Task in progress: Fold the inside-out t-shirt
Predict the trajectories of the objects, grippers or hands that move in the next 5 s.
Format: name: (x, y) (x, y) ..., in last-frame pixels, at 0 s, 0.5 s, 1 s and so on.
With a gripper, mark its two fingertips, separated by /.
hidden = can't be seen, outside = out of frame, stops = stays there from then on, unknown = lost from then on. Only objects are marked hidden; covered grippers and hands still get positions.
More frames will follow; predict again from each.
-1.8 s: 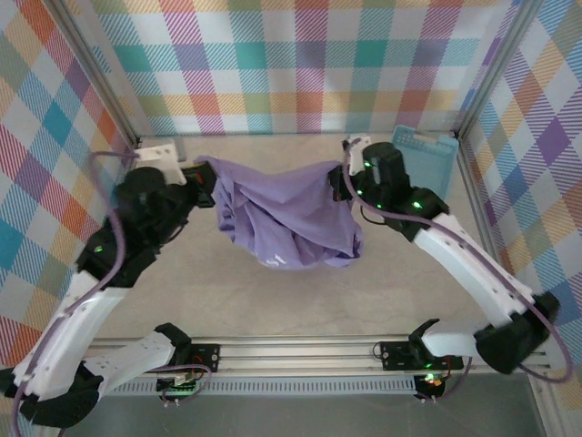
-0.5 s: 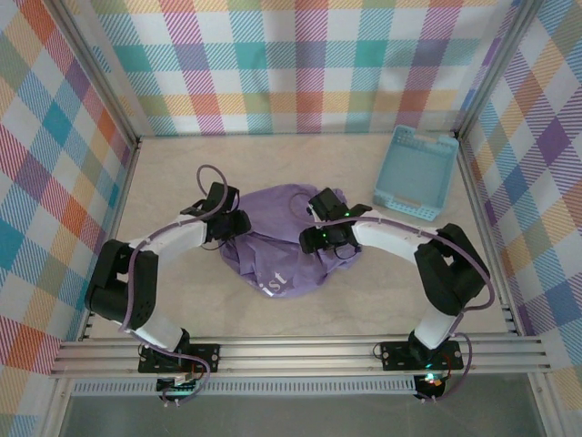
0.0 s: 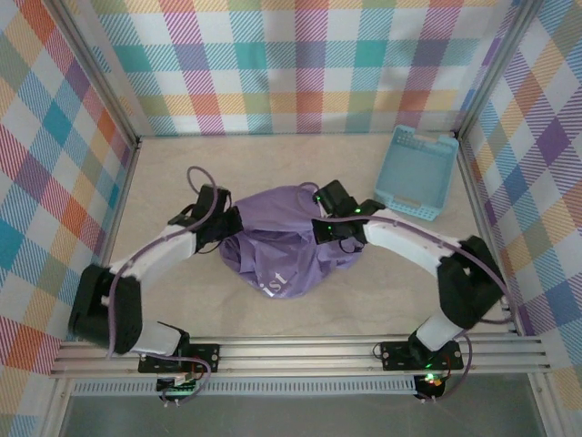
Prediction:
robot's left gripper: (235, 222)/(235, 222) (217, 238)/(217, 238) (224, 254)/(224, 254) (226, 256)/(226, 256) (227, 259)/(227, 259) (224, 263)/(224, 263) (224, 261)/(224, 261) (224, 262)/(224, 262) (220, 261)/(220, 261) (213, 251)/(213, 251) (214, 247)/(214, 247)
robot's right gripper: (321, 229)/(322, 229) (335, 213)/(340, 212) (274, 248)/(286, 239) (266, 255)/(275, 250) (272, 221)/(281, 217) (261, 243)/(276, 232) (272, 243)/(287, 232) (271, 226)/(286, 216) (276, 223)/(280, 221) (280, 232)/(281, 231) (282, 241)/(293, 236)

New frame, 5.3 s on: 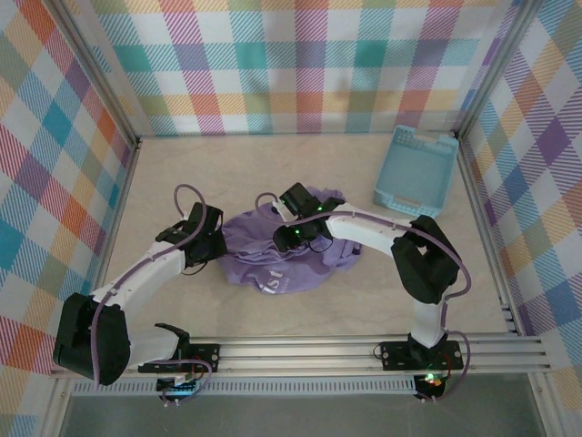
robot's left gripper: (213, 248)/(213, 248) (213, 249)/(213, 249) (208, 250)/(211, 249) (228, 237)/(247, 236) (258, 244)/(275, 242) (266, 246)/(275, 244) (268, 243)/(268, 242) (267, 244)/(267, 243) (266, 240)/(266, 240) (265, 243)/(265, 243) (260, 243)/(261, 243)
robot's right gripper: (278, 243)/(289, 238) (281, 246)/(287, 242) (284, 227)/(285, 227) (276, 217)/(277, 216) (276, 224)/(276, 223) (276, 225)/(277, 225) (280, 222)/(281, 221) (287, 223)/(296, 219) (279, 258)/(287, 252) (285, 250)/(294, 245) (290, 247)/(290, 247)

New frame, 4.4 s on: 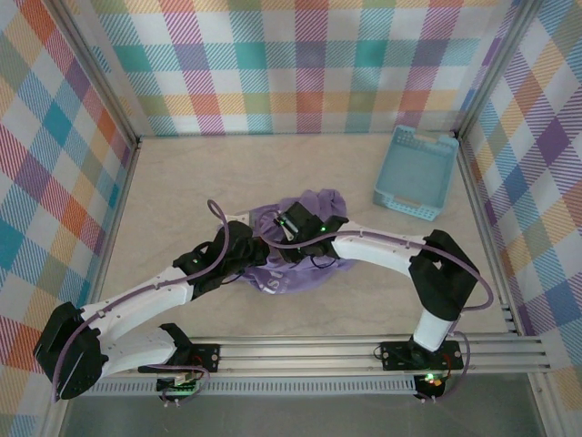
robot's left gripper: (265, 243)/(265, 243) (264, 244)/(264, 243) (253, 240)/(254, 239) (259, 251)/(268, 250) (265, 254)/(267, 254) (264, 260)/(264, 260) (243, 267)/(253, 266) (250, 254)/(269, 255) (269, 243)/(269, 243) (283, 241)/(283, 241) (281, 243)/(281, 243)
robot's right gripper: (285, 251)/(293, 246) (289, 248)/(289, 248) (302, 247)/(303, 247) (301, 260)/(311, 255) (285, 255)/(297, 247) (292, 239)/(293, 238) (292, 237)/(293, 237) (291, 240)/(292, 240) (296, 242)/(302, 239) (289, 257)/(297, 249) (291, 260)/(298, 252)

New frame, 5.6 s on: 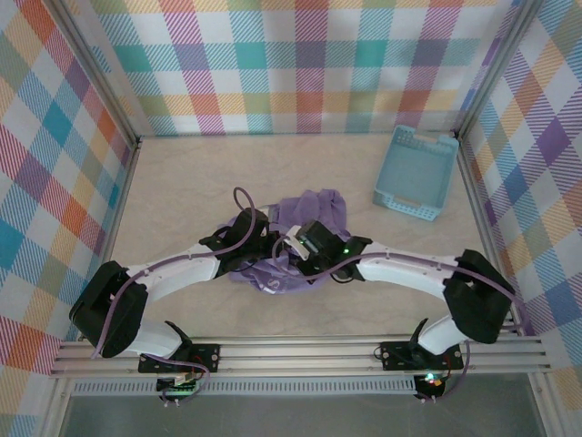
robot's left gripper: (279, 243)/(279, 243) (274, 248)/(283, 247) (285, 261)/(291, 261) (293, 268)/(293, 268) (291, 267)/(291, 267) (290, 265)/(291, 265) (284, 266)/(284, 266) (290, 275)/(290, 275) (287, 282)/(287, 282) (284, 285)/(284, 285) (276, 299)/(279, 300)
robot's right gripper: (301, 261)/(301, 261) (312, 255)/(313, 255) (319, 266)/(321, 265) (304, 267)/(310, 262) (303, 276)/(309, 270) (303, 278)/(309, 272) (319, 264)/(320, 264) (330, 290)/(342, 285) (302, 287)/(316, 276) (304, 269)/(305, 268) (304, 255)/(305, 255)

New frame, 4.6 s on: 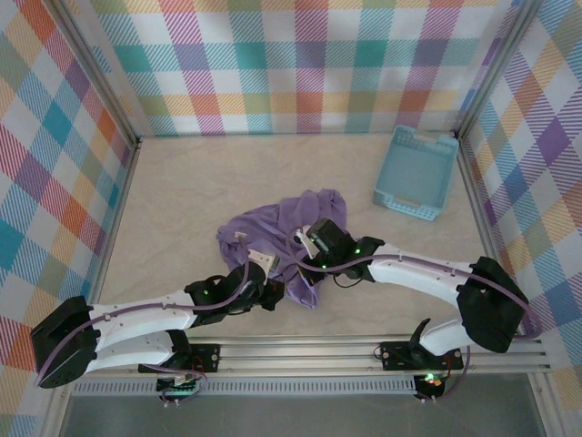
robot's left gripper: (283, 286)/(284, 286) (276, 305)/(278, 306) (273, 285)/(289, 289) (278, 280)/(284, 280) (281, 278)/(281, 278) (277, 274)/(277, 274) (268, 279)/(268, 279) (268, 285)/(268, 285) (272, 286)/(272, 286) (269, 282)/(269, 282) (268, 282)/(268, 282)
robot's right gripper: (303, 267)/(303, 266) (305, 250)/(305, 250) (298, 263)/(300, 261) (294, 265)/(296, 264) (301, 260)/(302, 259) (293, 263)/(302, 257) (282, 284)/(289, 280) (294, 276)/(306, 273) (288, 259)/(300, 256) (284, 278)/(291, 275) (284, 271)/(293, 268)

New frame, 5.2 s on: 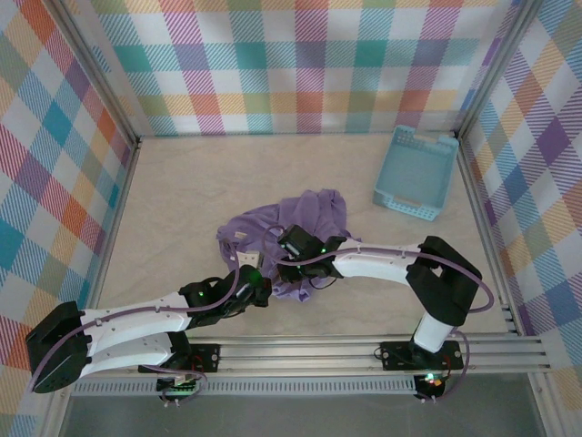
purple t-shirt: (287, 244) (288, 245) (290, 247) (281, 247) (254, 246) (244, 245) stops
robot's left gripper: (268, 282)/(268, 282) (266, 279)/(269, 279) (274, 236)/(299, 238) (279, 244)/(293, 245) (238, 240)/(249, 237) (233, 245)/(244, 240) stops
robot's right gripper: (284, 271)/(292, 268) (291, 268)/(292, 268) (306, 285)/(306, 284) (314, 289)/(314, 288) (320, 282)/(322, 282) (317, 285)/(328, 284) (302, 269)/(312, 268) (297, 262)/(311, 259) (304, 255)/(305, 255) (302, 251)/(314, 247) (305, 275)/(319, 271)

